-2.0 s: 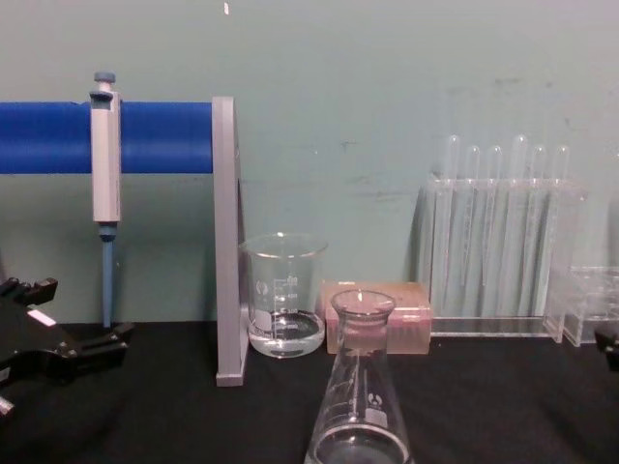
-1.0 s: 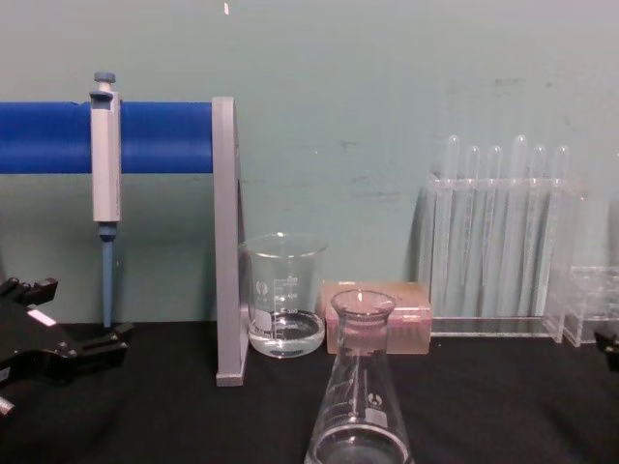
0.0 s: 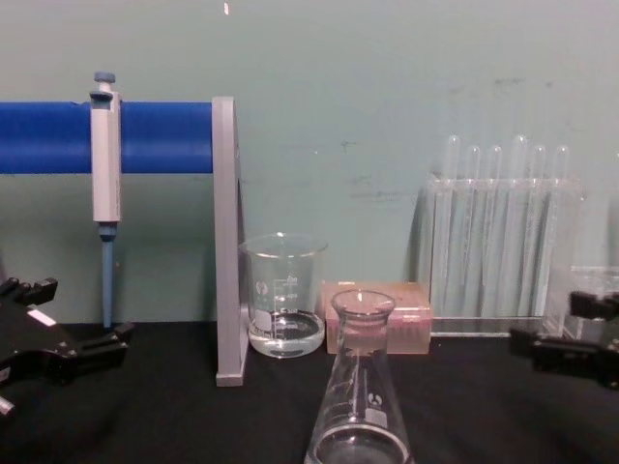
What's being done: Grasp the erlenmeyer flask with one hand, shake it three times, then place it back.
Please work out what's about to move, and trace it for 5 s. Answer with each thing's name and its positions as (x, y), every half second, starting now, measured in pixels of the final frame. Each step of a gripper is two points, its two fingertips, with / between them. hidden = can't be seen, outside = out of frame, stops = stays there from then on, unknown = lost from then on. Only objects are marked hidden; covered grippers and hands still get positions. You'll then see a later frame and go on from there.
glass erlenmeyer flask: (361, 406) (361, 406) (361, 406) (361, 406) (361, 406) (361, 406) (361, 406) (361, 406) (365, 392) (375, 332) (386, 293)
robot's right gripper: (514, 335)/(572, 301) (436, 354)/(488, 314) (365, 362)/(416, 318) (322, 363)/(375, 319) (309, 353)/(364, 310) (304, 349)/(359, 308) (306, 346)/(355, 309) (319, 336)/(344, 317) (321, 328)/(346, 310) (338, 239)/(366, 225) (363, 161)/(393, 149)

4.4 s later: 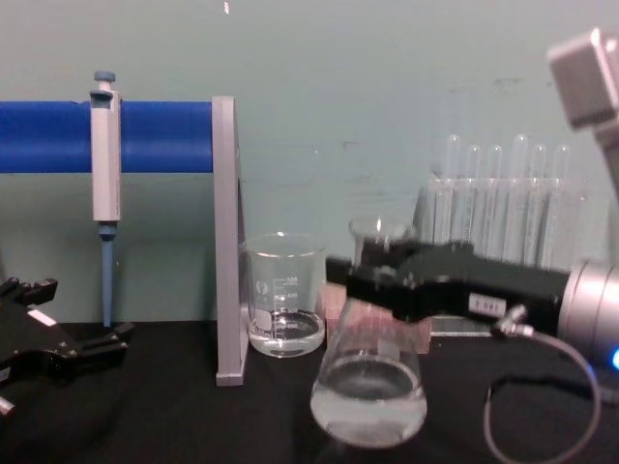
glass erlenmeyer flask: (372, 339) (383, 301) (394, 263) (405, 224) (378, 244) (350, 263) (302, 298) (237, 350) (241, 339) (309, 307) (390, 272)
robot's right gripper: (333, 265)/(360, 250) (360, 169)/(390, 157) (371, 136)/(402, 125) (370, 143)/(401, 133) (369, 151)/(399, 141) (345, 163)/(375, 152) (253, 202)/(285, 188) (171, 244)/(207, 223) (169, 239)/(206, 218) (281, 192)/(313, 178) (384, 167)/(414, 157)

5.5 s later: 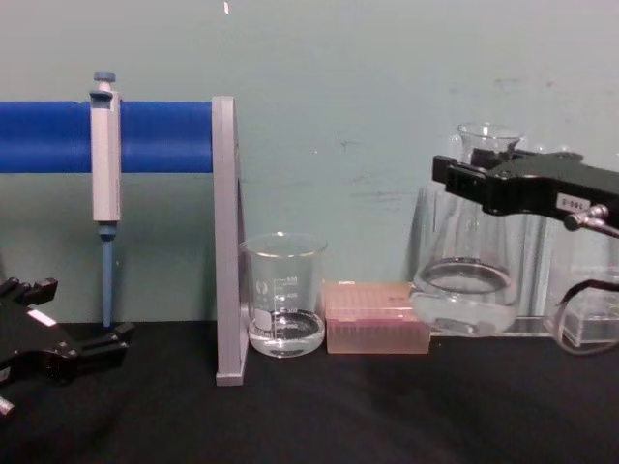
glass erlenmeyer flask: (471, 237) (433, 254) (376, 286) (317, 326) (347, 304) (376, 282) (451, 258) (483, 252) (462, 254) (410, 272) (368, 281)
robot's right gripper: (443, 163)/(474, 155) (413, 175)/(444, 166) (338, 200)/(369, 189) (271, 234)/(303, 218) (254, 240)/(286, 223) (338, 200)/(368, 188) (421, 182)/(452, 173) (454, 178)/(486, 169) (432, 177)/(464, 168) (377, 188)/(409, 178) (332, 196)/(363, 185)

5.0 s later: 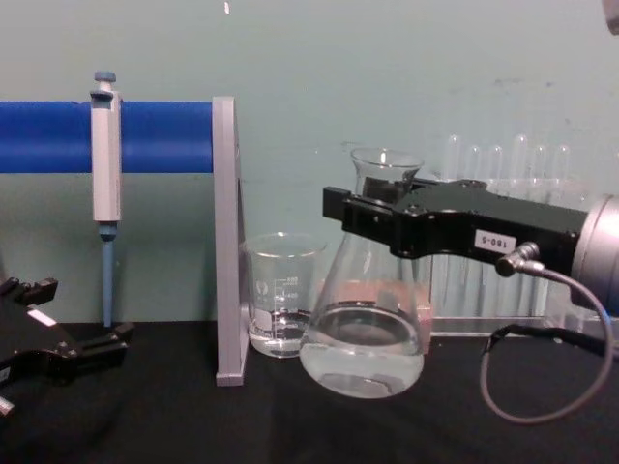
glass erlenmeyer flask: (368, 281) (362, 276) (357, 281) (355, 316) (354, 351) (356, 377) (359, 392) (359, 403) stops
robot's right gripper: (332, 196)/(363, 185) (324, 192)/(355, 180) (320, 198)/(351, 187) (317, 233)/(346, 221) (314, 275)/(343, 261) (315, 300)/(344, 285) (318, 321)/(346, 305) (317, 329)/(345, 313) (317, 333)/(345, 317) (316, 337)/(347, 318) (302, 346)/(361, 311)

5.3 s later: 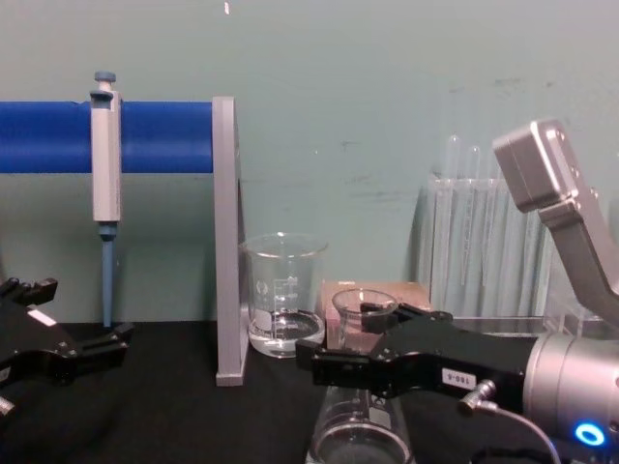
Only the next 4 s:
robot's right gripper: (301, 347)/(362, 311) (335, 362)/(394, 322) (408, 355)/(461, 312) (480, 268)/(543, 245) (509, 272)/(581, 259) (502, 343)/(573, 328) (500, 359)/(570, 342) stops

